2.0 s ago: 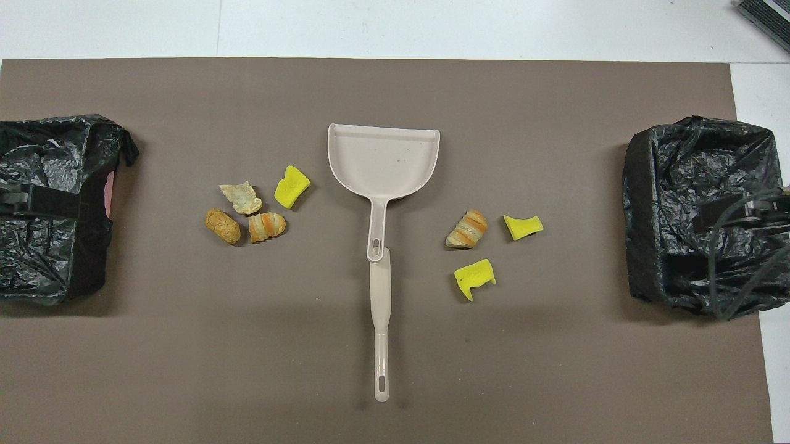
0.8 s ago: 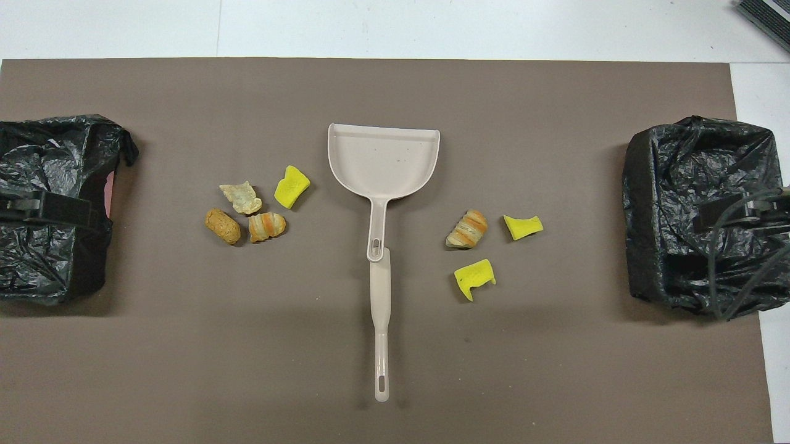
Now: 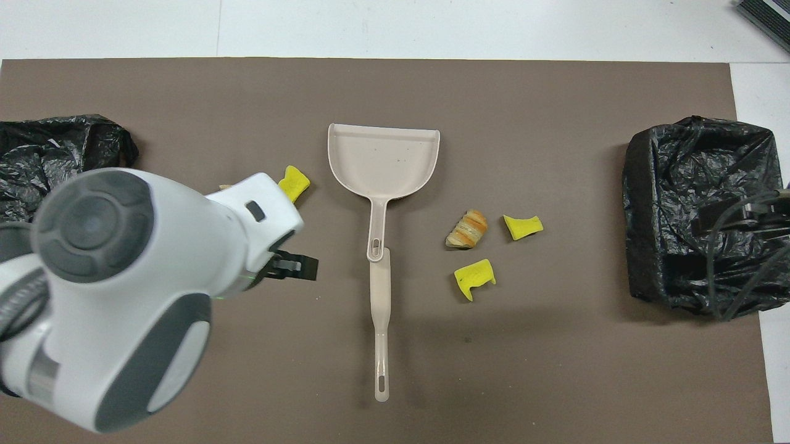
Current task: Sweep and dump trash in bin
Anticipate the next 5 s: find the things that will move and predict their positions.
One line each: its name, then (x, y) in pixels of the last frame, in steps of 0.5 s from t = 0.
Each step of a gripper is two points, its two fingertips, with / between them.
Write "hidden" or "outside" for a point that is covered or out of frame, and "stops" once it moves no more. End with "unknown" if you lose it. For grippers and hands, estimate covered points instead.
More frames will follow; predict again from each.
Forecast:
beige hand brush: (380, 321) (380, 321) (380, 321) (381, 321) (378, 321) (348, 312) (265, 287) (195, 248) (165, 223) stops
robot's left gripper: (299, 266)/(238, 259) (385, 325)/(334, 315) (401, 349)/(355, 339) (397, 350)/(354, 341) (386, 346)/(365, 342) (346, 335)/(333, 332) (268, 313)/(253, 311) (189, 269)/(174, 269) (169, 245)/(155, 246) (176, 247)/(162, 248) (176, 247)/(162, 248)
robot's right gripper: (762, 231)/(696, 229) (715, 224)/(651, 228) (613, 215)/(554, 218) (572, 217)/(514, 220) (574, 214)/(516, 217) (560, 209)/(502, 213) (495, 212)/(441, 211) (421, 225)/(372, 220) (400, 222)/(358, 220) (399, 224)/(366, 223) (388, 226)/(373, 226)

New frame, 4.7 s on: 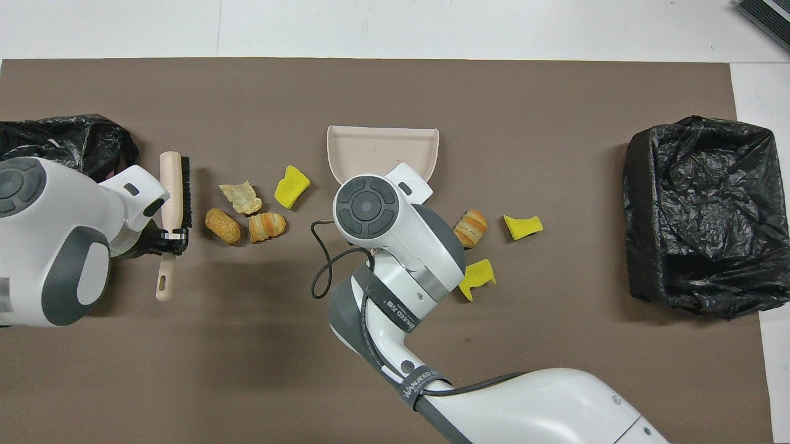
beige dustpan: (381, 173) (388, 166) (395, 161) (416, 176) (424, 200) (408, 204) (395, 206) stops
beige hand brush: (170, 222) (170, 222) (171, 222) (190, 233) (246, 245) (307, 250) (345, 259) (300, 232) (266, 210) (278, 210) (316, 225)
brown nugget: (222, 226) (222, 226) (222, 226) (228, 227) (270, 235) (331, 242) (367, 245) (366, 243) stops
striped mini croissant: (267, 226) (267, 226) (267, 226) (270, 226) (295, 227) (354, 230) (393, 231) stops
pale crumpled scrap: (241, 197) (241, 197) (241, 197) (244, 197) (272, 199) (326, 202) (353, 207) (326, 211) (313, 210) (325, 205) (347, 202)
yellow sponge chunk: (291, 186) (291, 186) (291, 186) (292, 186) (298, 183) (333, 176) (333, 183) (320, 185) (316, 181) (325, 173) (344, 174)
robot's left gripper: (176, 247)/(162, 248) (176, 247)/(162, 248) (176, 247)/(162, 248) (194, 257)/(180, 259) (256, 266)/(244, 268) (318, 272)/(305, 275) (357, 281)/(345, 283) (327, 264)/(314, 265) (264, 232)/(250, 231) (276, 230)/(263, 229) (333, 255)/(320, 254)
robot's right gripper: (393, 225)/(371, 225) (387, 223)/(372, 224) (439, 205)/(425, 213) (482, 190)/(475, 204) (488, 186)/(489, 202) (471, 180)/(473, 195) (458, 182)/(460, 197) (455, 184)/(457, 198) stops

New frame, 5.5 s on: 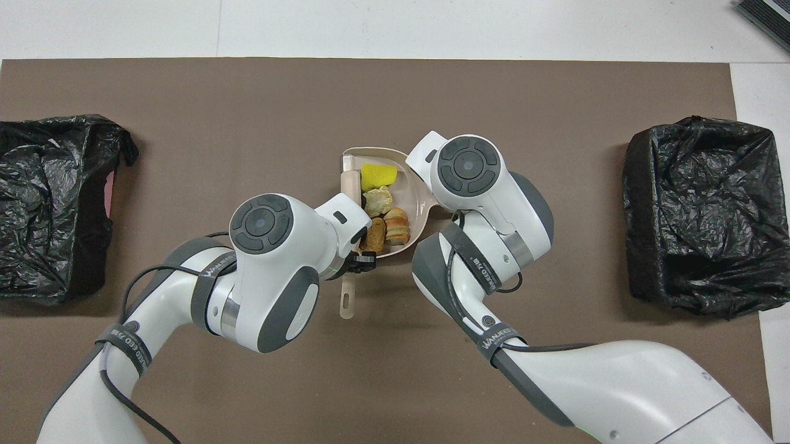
beige dustpan: (391, 202) (391, 199) (412, 182) (499, 171) (611, 176) (717, 193) (779, 204) (783, 198) (785, 187) (780, 186) (710, 186)
beige hand brush: (349, 241) (332, 233) (314, 265) (333, 308) (352, 327) stops
brown nugget: (374, 236) (368, 232) (385, 219) (472, 209) (582, 215) (687, 232) (740, 244) (696, 244) (684, 277) stops
striped mini croissant: (396, 226) (393, 222) (411, 209) (498, 200) (609, 205) (715, 220) (771, 229) (736, 216) (675, 190) (675, 190) hidden
pale crumpled scrap: (377, 200) (368, 197) (385, 181) (471, 170) (579, 176) (682, 193) (733, 202) (697, 198) (681, 237) stops
yellow sponge chunk: (378, 175) (369, 169) (390, 151) (475, 138) (583, 142) (687, 158) (755, 170) (755, 167) (743, 177) (753, 192) (753, 192)
robot's left gripper: (356, 264)/(344, 265) (338, 259)/(325, 259) (317, 288)/(303, 288) (353, 332)/(339, 334) (362, 354)/(349, 355) (361, 349)/(349, 350) (361, 349)/(348, 350) (366, 342)/(337, 345) (342, 285)/(294, 293) (272, 245)/(218, 250) (196, 228)/(139, 231)
robot's right gripper: (456, 188)/(457, 203) (457, 188)/(457, 202) (477, 173)/(476, 188) (575, 161)/(575, 177) (690, 158)/(692, 175) outside outside outside outside outside outside

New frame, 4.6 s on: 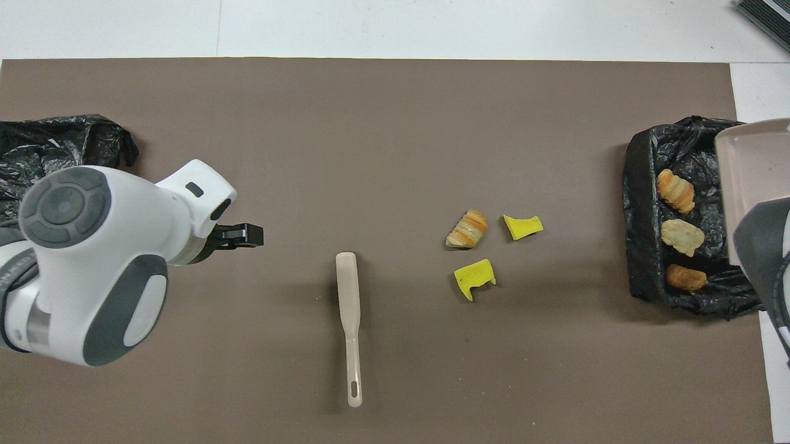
beige dustpan: (775, 187) (684, 185) (596, 170) (519, 153) (471, 157) (425, 162) (397, 162) stops
robot's left gripper: (245, 238)/(191, 243) (179, 224)/(120, 226) (131, 222)/(61, 224) (105, 224)/(34, 225) (108, 218)/(38, 219) (109, 212)/(40, 212) (113, 202)/(44, 203) (132, 158)/(68, 159) (177, 115)/(117, 116) (221, 100)/(162, 102) (242, 113)/(183, 113)
robot's right gripper: outside (788, 175)/(788, 195) (683, 184)/(678, 200) (580, 196)/(568, 208) (501, 215)/(485, 220) (437, 225)/(422, 226) (409, 211)/(395, 212) (417, 206)/(378, 209) (411, 239)/(361, 246) (382, 310)/(332, 315) (382, 356)/(338, 364)

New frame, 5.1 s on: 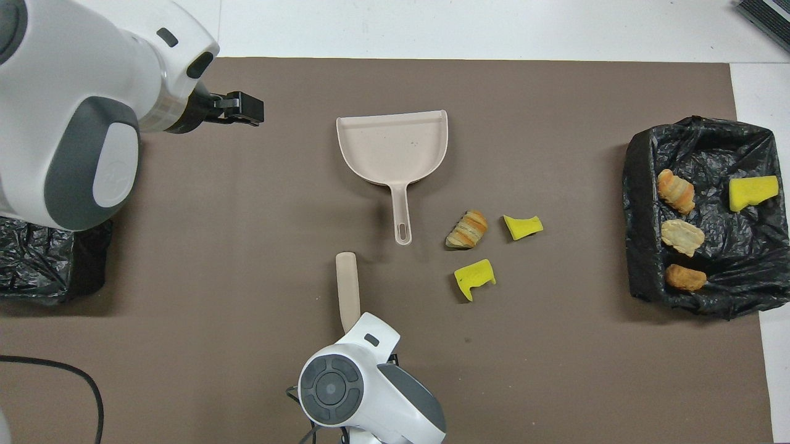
beige dustpan: (394, 159) (394, 159) (394, 159) (394, 159) (394, 159) (399, 158) (375, 158) (363, 181) (365, 236) (368, 268) (369, 269)
beige hand brush: (351, 326) (351, 326) (359, 330) (394, 345) (437, 359) (482, 333) (543, 294) (570, 268) (550, 263) (516, 256) (448, 271)
striped mini croissant: (467, 229) (467, 229) (467, 229) (467, 229) (467, 229) (467, 229) (467, 229) (467, 229) (467, 229) (450, 231) (394, 254)
small yellow sponge wedge: (522, 227) (522, 227) (522, 227) (522, 227) (522, 227) (522, 227) (522, 227) (518, 227) (509, 226) (481, 219) (411, 226)
notched yellow sponge piece: (474, 277) (474, 277) (474, 277) (474, 277) (474, 277) (474, 277) (474, 277) (474, 277) (474, 277) (474, 277) (454, 286)
robot's left gripper: (251, 116)/(193, 118) (313, 139)/(259, 140) (380, 163)/(331, 162) (433, 207)/(388, 207) (421, 213)/(383, 212) (400, 206)/(385, 204) (337, 183)/(325, 172) (283, 219)/(278, 203) (292, 271)/(290, 254) (303, 291)/(300, 275) (304, 295)/(300, 279)
robot's right gripper: (382, 360)/(339, 369) (372, 365)/(347, 370) (362, 359)/(350, 362) (405, 384)/(391, 385) (445, 403)/(431, 404) (489, 372)/(475, 370) (557, 326)/(542, 324) (609, 295)/(594, 295) (577, 294)/(564, 295) (527, 290)/(516, 292) (460, 305)/(448, 307)

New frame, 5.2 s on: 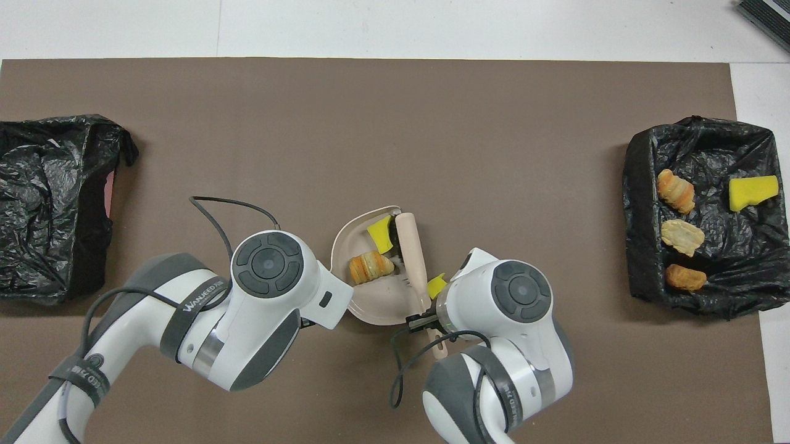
beige dustpan: (369, 269) (369, 270) (368, 282) (367, 289) (358, 279) (343, 263) (322, 242) (282, 213) (168, 174) (42, 167) (10, 185)
beige hand brush: (421, 282) (423, 284) (469, 295) (475, 303) (430, 300) (388, 295) (413, 293) (411, 300) (380, 340) (370, 356) (370, 356)
striped mini croissant: (370, 266) (362, 275) (359, 285) (357, 291) (351, 286) (340, 275) (318, 253) (282, 226) (172, 188) (49, 179) hidden
small yellow sponge wedge: (381, 233) (384, 244) (385, 257) (386, 264) (377, 260) (361, 253) (360, 231) (317, 198) (193, 145) (58, 128) hidden
notched yellow sponge piece: (442, 291) (444, 293) (444, 294) (438, 295) (405, 299) (362, 300) (359, 266) (325, 230) (215, 175) (76, 163) (17, 190)
robot's left gripper: (304, 295)/(300, 279) (303, 294)/(299, 278) (297, 294)/(297, 278) (294, 299)/(295, 282) (295, 299)/(294, 282) (279, 291)/(274, 275) (261, 280)/(253, 265) (228, 263)/(218, 250) (115, 241)/(99, 232) outside outside
robot's right gripper: (437, 316)/(425, 319) (441, 322)/(428, 326) (501, 323)/(488, 326) (496, 339)/(484, 341) (419, 341)/(406, 341) (394, 332)/(381, 333) (427, 331)/(413, 332) (426, 334)/(412, 336) (387, 385)/(373, 386) (385, 390)/(362, 390) (423, 339)/(372, 340)

